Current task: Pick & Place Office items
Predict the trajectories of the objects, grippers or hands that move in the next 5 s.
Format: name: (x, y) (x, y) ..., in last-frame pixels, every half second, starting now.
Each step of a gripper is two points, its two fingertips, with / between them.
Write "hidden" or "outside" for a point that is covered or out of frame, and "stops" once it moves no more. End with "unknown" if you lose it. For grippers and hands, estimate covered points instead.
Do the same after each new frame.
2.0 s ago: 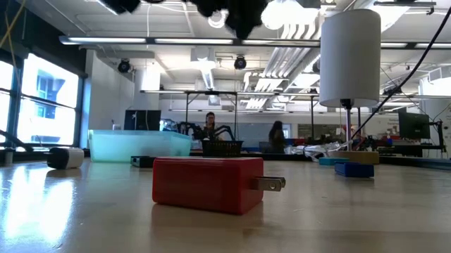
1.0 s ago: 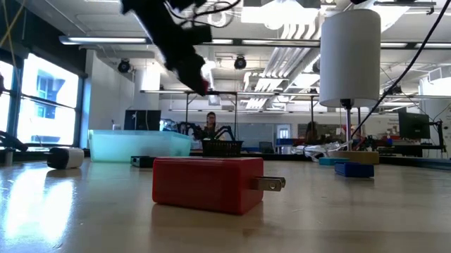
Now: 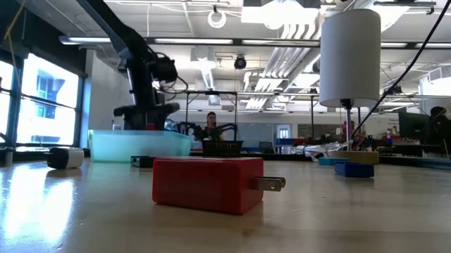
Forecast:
robot's left gripper: (144, 137)/(160, 137) (147, 145)/(163, 145) (145, 146)/(164, 145) (152, 132)/(169, 131) (138, 105)/(153, 105) (127, 102)/(135, 96) (133, 78)/(131, 66) (133, 66)/(125, 46) (145, 73)/(145, 58) (143, 72)/(142, 56) (141, 71)/(140, 55)
robot's right gripper: outside outside outside outside outside/(321, 2) (330, 13)/(330, 26) outside/(411, 13) outside outside outside/(422, 2) outside

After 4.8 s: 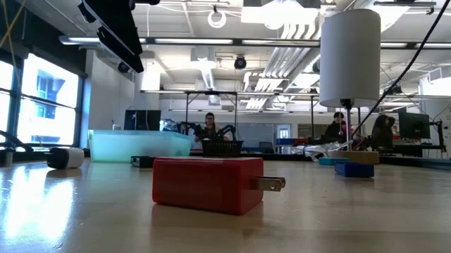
robot's left gripper: (142, 71)/(140, 55) (141, 72)/(141, 54) (140, 72)/(141, 55) (141, 72)/(141, 56) (141, 72)/(142, 56) (145, 70)/(145, 53) (151, 66)/(151, 47) (152, 66)/(152, 46) (152, 66)/(153, 47) (156, 66)/(155, 49) (167, 85)/(163, 76)

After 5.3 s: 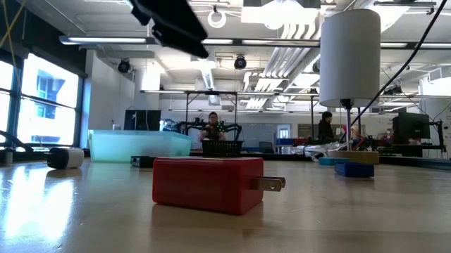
black charger block: hidden hidden hidden (309, 2) (286, 1) (290, 0) hidden hidden hidden hidden hidden
robot's left gripper: (208, 57)/(206, 41) (221, 41)/(221, 21) outside outside outside outside outside outside outside outside outside

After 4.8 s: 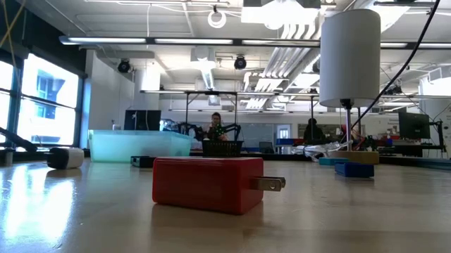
black charger block: hidden hidden (262, 4) (262, 4) (262, 4) (266, 6) (282, 8) hidden hidden (192, 87) hidden
robot's left gripper: outside outside outside outside outside outside outside outside (192, 48)/(203, 61) (159, 113)/(171, 119) (145, 130)/(158, 134)
robot's right gripper: outside outside outside outside outside outside outside (332, 12)/(342, 33) (346, 39)/(357, 61) (352, 60)/(361, 83) (349, 52)/(359, 79)

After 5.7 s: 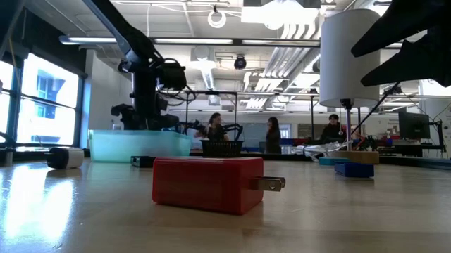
robot's left gripper: (137, 140)/(151, 145) (135, 144)/(148, 150) (138, 147)/(148, 152) (136, 147)/(148, 152) (136, 148)/(148, 153) (138, 150)/(150, 154) (140, 151)/(153, 154) (149, 130)/(162, 131) (130, 86)/(137, 65) (111, 65)/(80, 40) (125, 101)/(93, 88)
robot's right gripper: (353, 55)/(361, 82) (354, 48)/(359, 76) (357, 49)/(360, 76) (356, 46)/(359, 75) (355, 42)/(358, 72) (357, 37)/(357, 69) (361, 10)/(353, 50) (363, 10)/(354, 51) (362, 5)/(353, 47) (362, 3)/(352, 45) (362, 1)/(351, 43)

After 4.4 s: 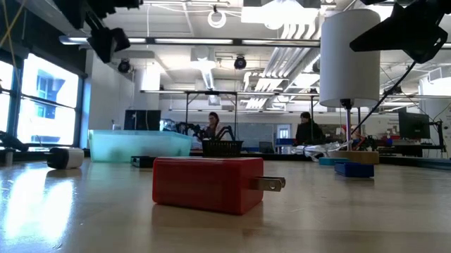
flat black box: (144, 162) (144, 162) (144, 162) (144, 162) (144, 162) (144, 162) (144, 162) (141, 161) (154, 160) (215, 56) hidden
robot's left gripper: (107, 61)/(81, 30) (126, 93)/(93, 79) (114, 138)/(80, 130) (136, 147)/(100, 150) (157, 152)/(126, 157) (155, 171)/(122, 175) (149, 173)/(122, 176) (141, 175)/(124, 176) (162, 163)/(144, 168) (230, 12)/(204, 11) outside
robot's right gripper: (362, 3)/(353, 46) (362, 1)/(351, 43) outside/(350, 42) outside/(350, 41) outside/(350, 40) outside/(350, 41) outside/(350, 41) outside/(350, 41) outside/(350, 40) outside/(349, 40) outside

